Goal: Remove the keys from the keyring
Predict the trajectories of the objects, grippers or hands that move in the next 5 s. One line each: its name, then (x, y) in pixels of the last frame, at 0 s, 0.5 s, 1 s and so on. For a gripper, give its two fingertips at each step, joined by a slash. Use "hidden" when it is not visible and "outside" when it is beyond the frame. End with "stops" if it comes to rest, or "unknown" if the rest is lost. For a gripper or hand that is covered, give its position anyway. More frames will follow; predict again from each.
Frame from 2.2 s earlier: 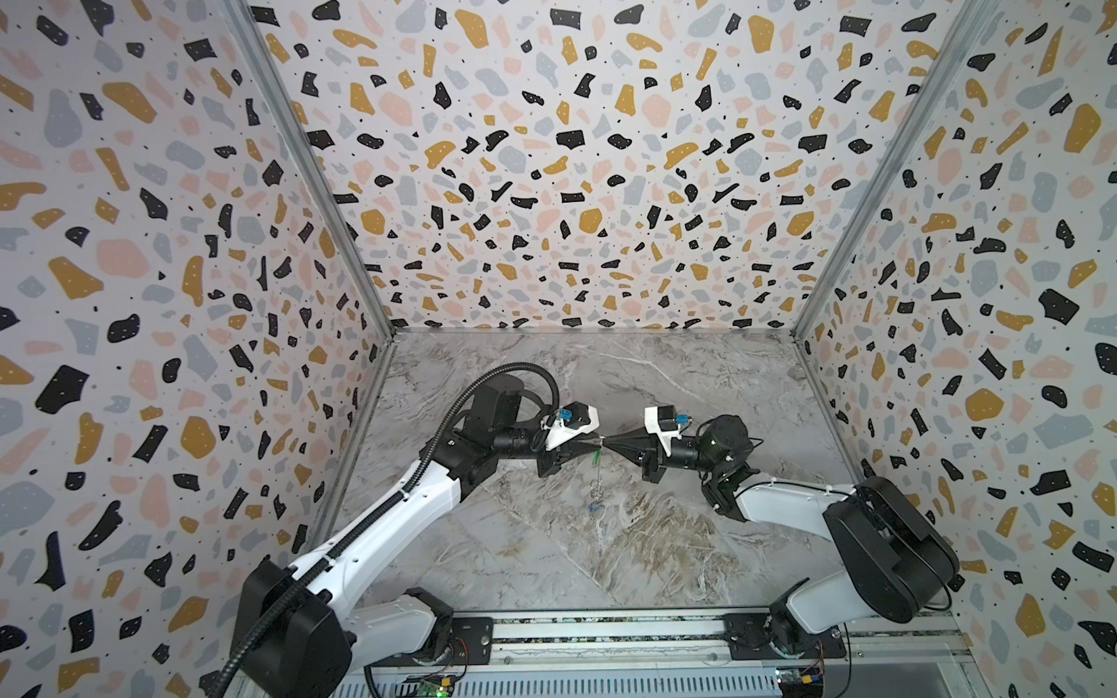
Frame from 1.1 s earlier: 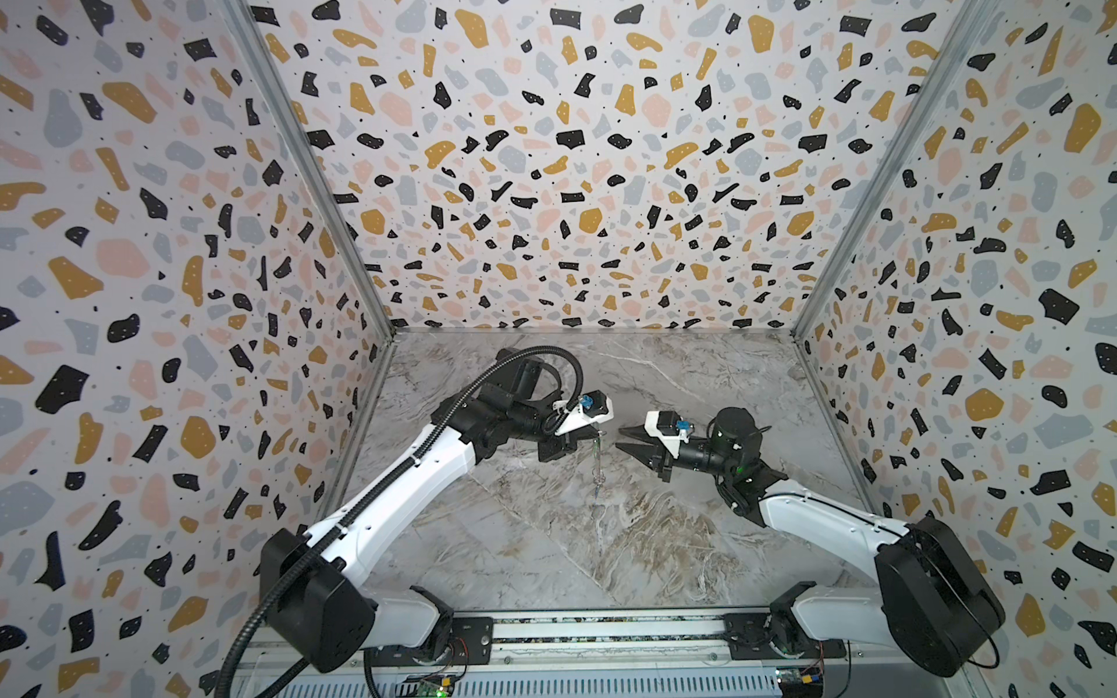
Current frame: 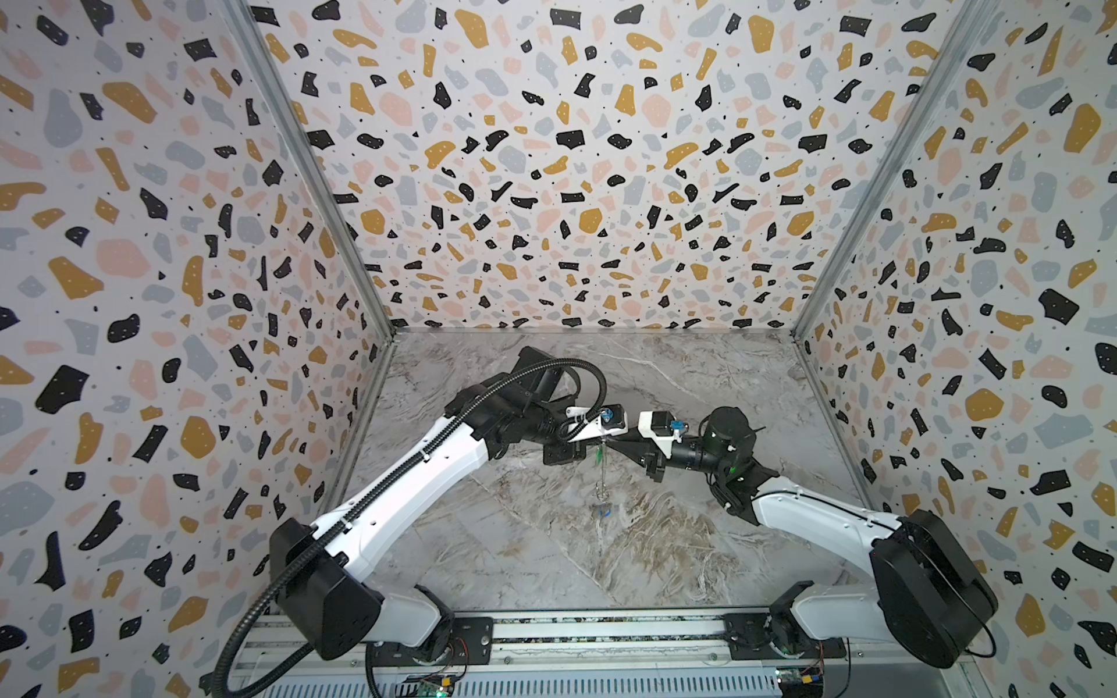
metal keyring: (604, 471) (603, 471) (593, 465) (586, 456) (590, 455) (590, 455) (586, 455) (590, 457) (579, 455) (586, 453) (590, 450)
green key: (602, 455) (601, 457) (593, 452) (587, 441) (590, 438) (590, 440) (588, 440) (588, 440) (585, 438) (587, 434) (591, 430)
blue key: (604, 511) (603, 513) (590, 502) (581, 491) (586, 489) (587, 489) (583, 490) (590, 494) (571, 496) (579, 490) (582, 487)
robot's left gripper: (599, 442)/(599, 442) (600, 443)/(600, 443) (571, 406)/(579, 427) (561, 419)/(574, 438) (573, 421)/(586, 440) (575, 422)/(586, 440) (576, 421)/(586, 436) (581, 426)/(587, 436) (584, 428)/(585, 428) (581, 422)/(581, 423) (577, 417)/(578, 417)
robot's right gripper: (607, 441)/(608, 435) (605, 443)/(605, 442) (598, 435)/(598, 435) (595, 423)/(595, 422) (595, 423)/(595, 423) (594, 426)/(594, 426) (594, 425)/(594, 425) (593, 426)/(593, 426) (593, 424)/(593, 424) (597, 418)/(597, 418) (599, 415)/(599, 415)

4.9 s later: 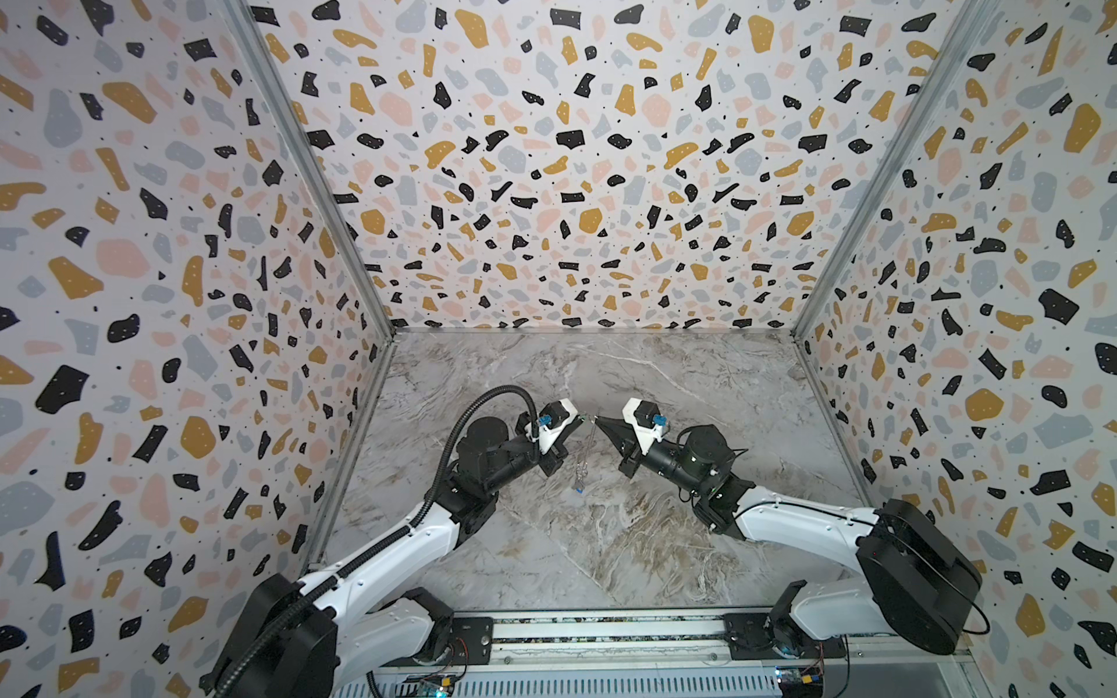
blue key: (579, 487) (592, 485) (597, 480) (606, 481) (603, 491) stops
robot's left gripper: (577, 416)/(578, 417) (584, 419)/(584, 419) (591, 417)/(591, 418) (600, 422)/(601, 423) (572, 408)/(580, 421) (589, 407)/(594, 420) (598, 413)/(600, 422) stops
robot's right gripper: (598, 416)/(598, 416) (603, 412)/(603, 412) (609, 409)/(609, 409) (609, 410)/(609, 410) (614, 410)/(614, 410) (614, 417)/(614, 417) (612, 420)/(612, 420) (608, 422)/(608, 421) (607, 422)/(608, 421) (607, 424)/(610, 417) (615, 414)/(621, 403)

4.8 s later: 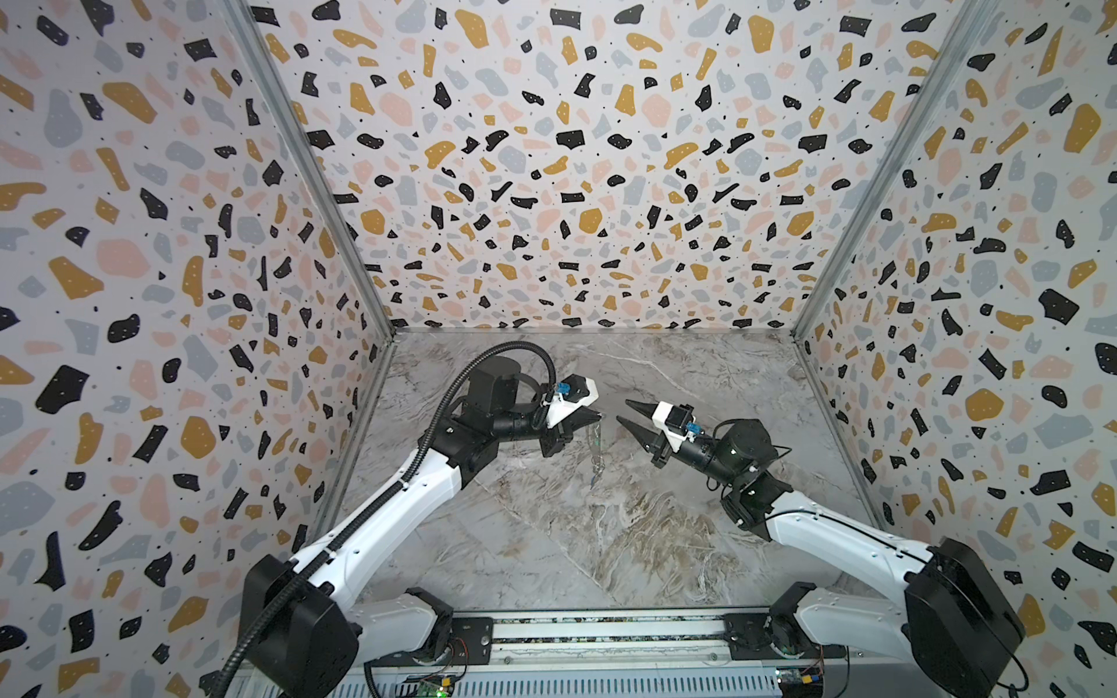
robot's right gripper: (617, 415)/(625, 401) (609, 429)/(613, 419) (606, 432)/(607, 428) (604, 433)/(604, 432) (603, 434)/(605, 430) (603, 437)/(603, 433) (602, 439)/(604, 432) (604, 437)/(604, 436) (605, 433)/(605, 432) (605, 427)/(606, 427) (605, 423)/(605, 423)

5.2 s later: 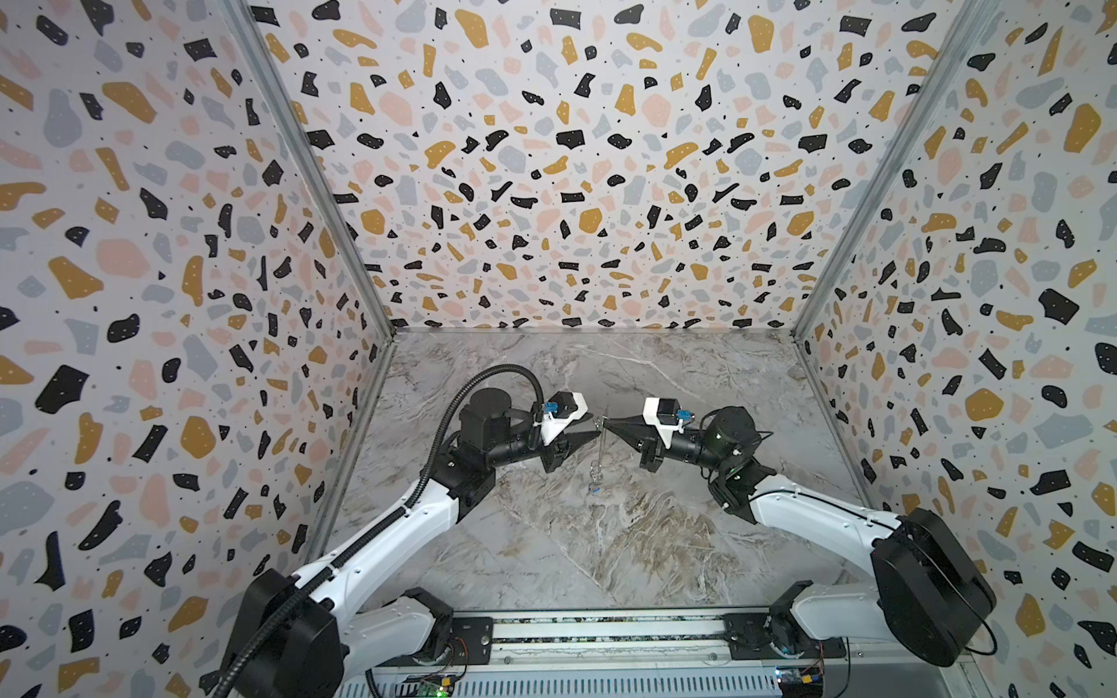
robot's right gripper: (605, 422)/(605, 422) (605, 419)/(606, 418) (608, 417)/(608, 417) (611, 412)/(611, 412) (612, 417)/(612, 417) (610, 422)/(610, 422) (607, 427)/(607, 427) (606, 428)/(606, 428) (614, 422)/(621, 405) (610, 427)/(614, 416) (605, 435)/(607, 426)

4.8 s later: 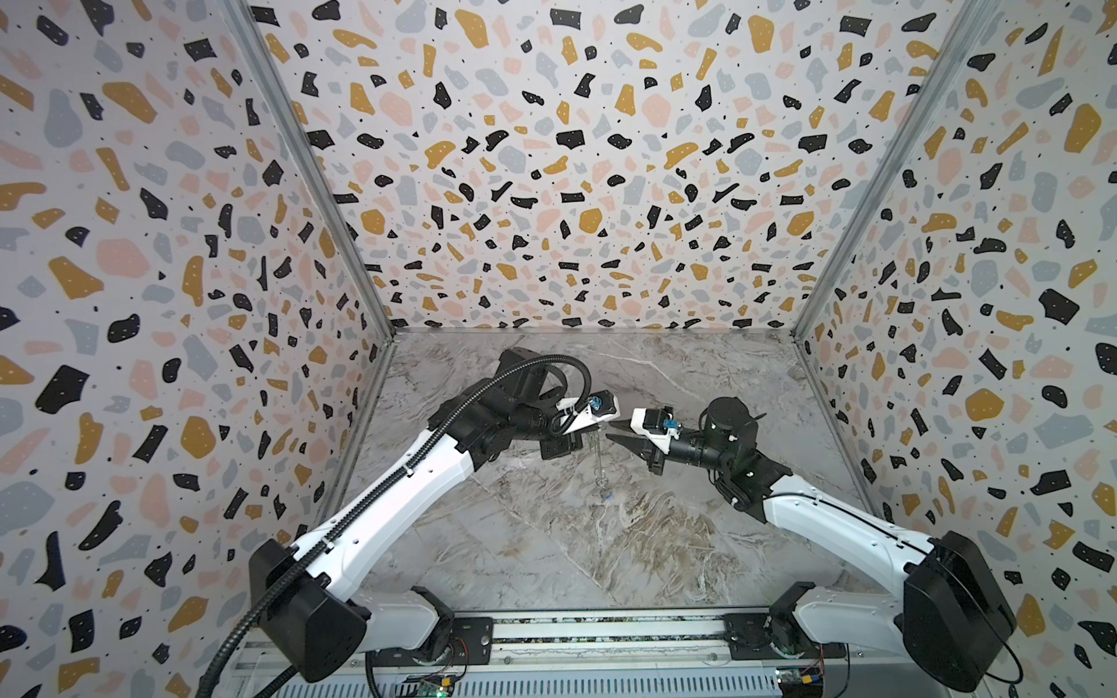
robot's left gripper: (596, 427)/(596, 427) (598, 429)/(598, 429) (598, 429)/(598, 429) (598, 429)/(598, 429) (598, 428)/(598, 428) (574, 400)/(584, 421) (586, 407)/(596, 427) (594, 416)/(598, 425) stops
robot's right gripper: (606, 434)/(608, 424) (604, 432)/(606, 425) (605, 429)/(605, 427) (605, 429)/(605, 428) (606, 428)/(606, 427) (607, 424)/(607, 423) (609, 418)/(609, 418) stops

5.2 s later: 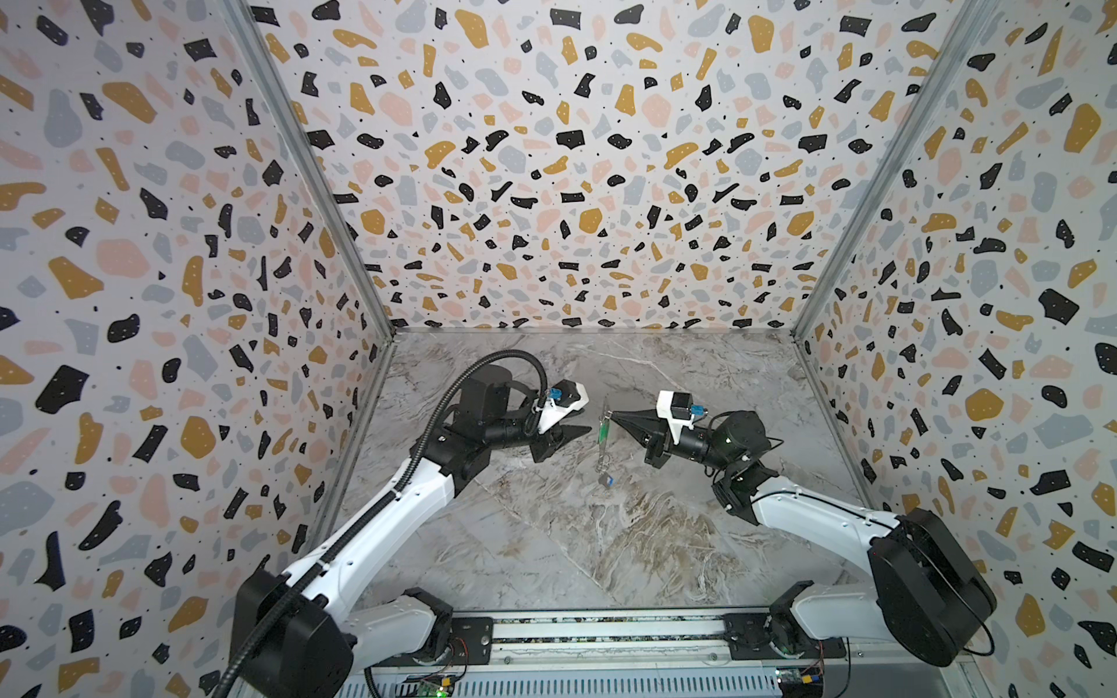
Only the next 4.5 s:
blue key: (606, 480) (586, 494) (597, 492) (600, 491) stops
robot's left gripper: (583, 413)/(589, 429) (590, 406)/(594, 417) (596, 414)/(598, 421) (598, 416)/(599, 422) (599, 419)/(600, 424) (599, 423)/(599, 423) (605, 422)/(605, 422) (604, 428)/(604, 428) (605, 428)/(605, 428) (585, 399)/(591, 419)

